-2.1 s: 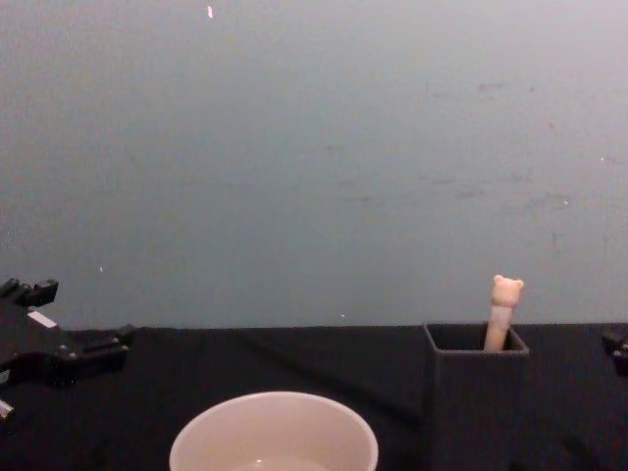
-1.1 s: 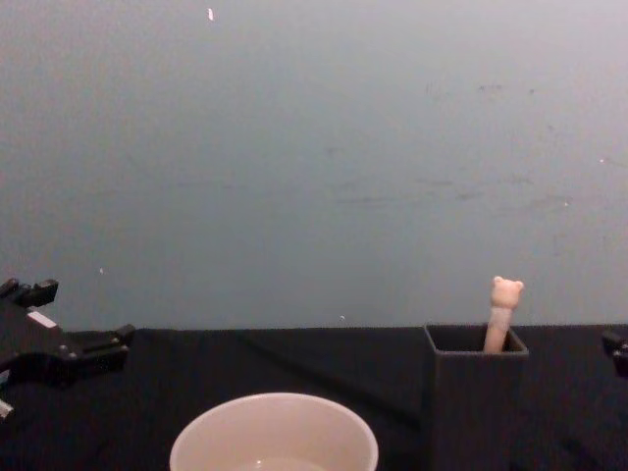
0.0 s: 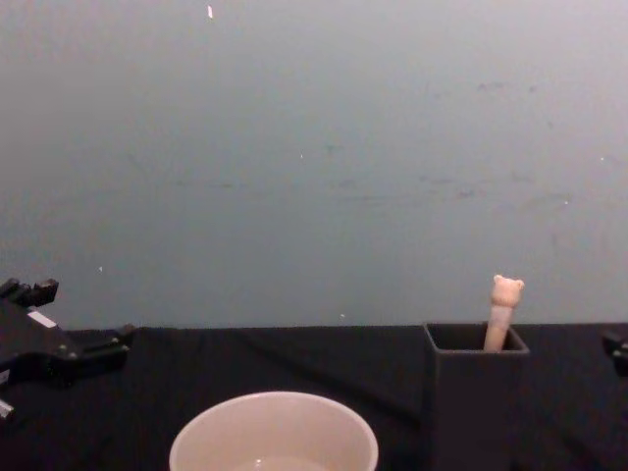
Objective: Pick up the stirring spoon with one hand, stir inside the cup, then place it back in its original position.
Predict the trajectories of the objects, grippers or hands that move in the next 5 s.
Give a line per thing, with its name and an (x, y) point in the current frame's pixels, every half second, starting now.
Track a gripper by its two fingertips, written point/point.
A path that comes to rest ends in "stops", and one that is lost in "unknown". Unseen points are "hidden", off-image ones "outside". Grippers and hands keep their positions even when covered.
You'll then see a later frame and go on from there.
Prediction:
robot's right gripper: (613, 342)/outside (617, 319)/outside (625, 309)/outside (578, 325)/outside (519, 325)/(567, 293) (490, 310)/(538, 285) (474, 308)/(522, 287) (471, 309)/(519, 290) (471, 309)/(519, 289) (478, 304)/(510, 291) (492, 300)/(503, 296)

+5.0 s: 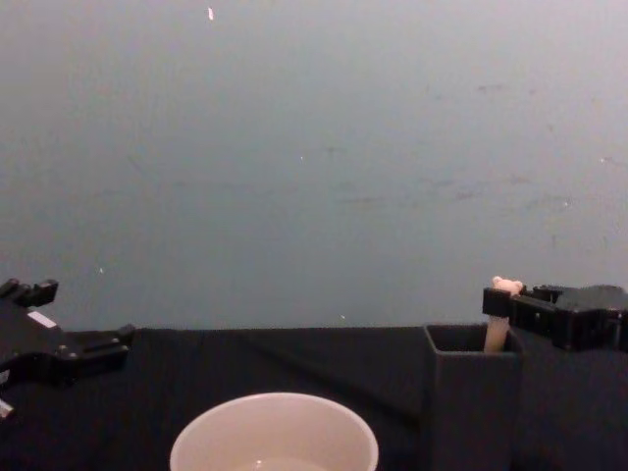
metal spoon with beige bear handle: (487, 375) (487, 375) (490, 329) (494, 283) (493, 214) (427, 217) (365, 276) (320, 346) (280, 392) (245, 401) (276, 377)
robot's right gripper: (492, 300)/(503, 296) (493, 300)/(503, 296) (496, 285)/(507, 282) (512, 208)/(523, 207) (520, 120)/(530, 121) (454, 111)/(465, 112) (356, 175)/(367, 174) (307, 266)/(317, 259) (265, 308)/(277, 298) (225, 319)/(238, 309) (263, 292)/(275, 284)

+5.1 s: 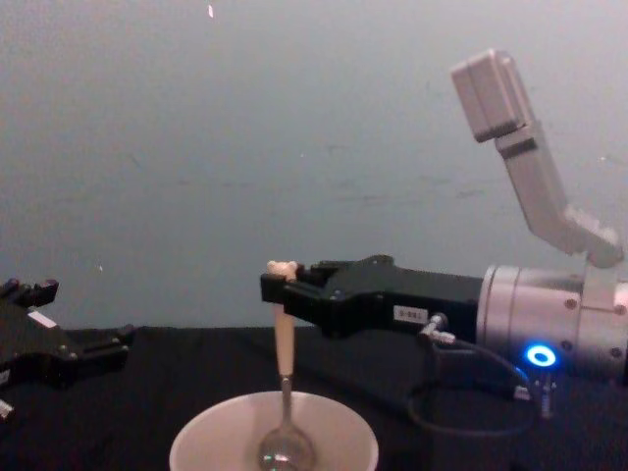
metal spoon with beige bear handle: (286, 371) (288, 399) (291, 428) (262, 414) (260, 386) (269, 397) (279, 416) (281, 432) (271, 409) (299, 391) (300, 397)
robot's right gripper: (273, 285)/(286, 277) (315, 299)/(326, 289) (305, 335)/(315, 322) (253, 325)/(265, 313) (249, 303)/(262, 294) (290, 289)/(302, 280) (308, 332)/(318, 321) (271, 344)/(283, 332) (243, 323)/(255, 314) (282, 301)/(295, 292) (301, 317)/(312, 307)

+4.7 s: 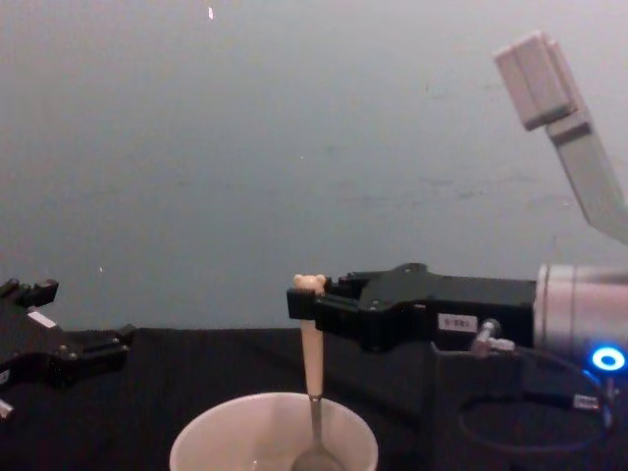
metal spoon with beige bear handle: (314, 388) (290, 403) (256, 391) (267, 372) (303, 388) (300, 384) (310, 346) (350, 265) (418, 206) (467, 202) (487, 226)
robot's right gripper: (297, 301)/(309, 292) (287, 324)/(298, 313) (240, 297)/(253, 288) (251, 286)/(264, 278) (288, 299)/(300, 290) (283, 299)/(295, 291) (305, 250)/(318, 246) (356, 165)/(368, 167) (439, 103)/(450, 107) (500, 98)/(511, 103) (508, 135)/(518, 138)

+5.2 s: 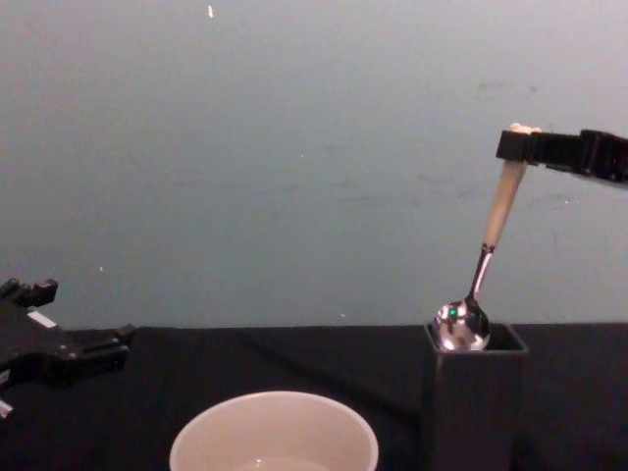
metal spoon with beige bear handle: (489, 240) (489, 286) (487, 327) (483, 352) (488, 367) stops
robot's right gripper: (508, 148)/(518, 151) (507, 199)/(518, 201) (496, 240)/(508, 241) (494, 271)/(506, 271) (498, 289)/(509, 289) (498, 294)/(510, 294) (497, 293)/(510, 293) (481, 292)/(518, 291) (476, 282)/(529, 282) (542, 166)/(608, 171) (564, 303)/outside

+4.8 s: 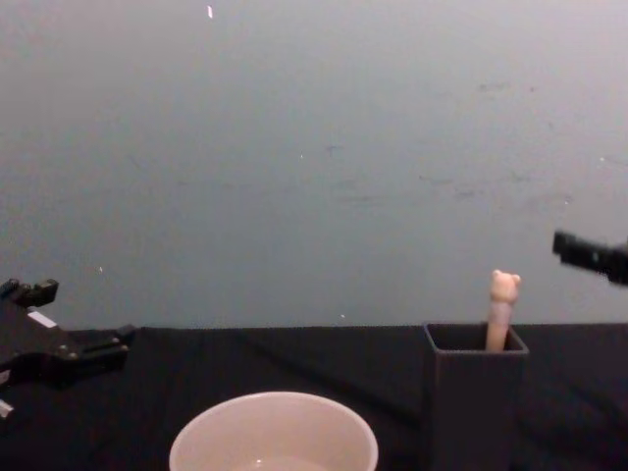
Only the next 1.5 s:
robot's right gripper: (563, 247)/outside (561, 337)/outside (562, 332)/outside (563, 330)/outside

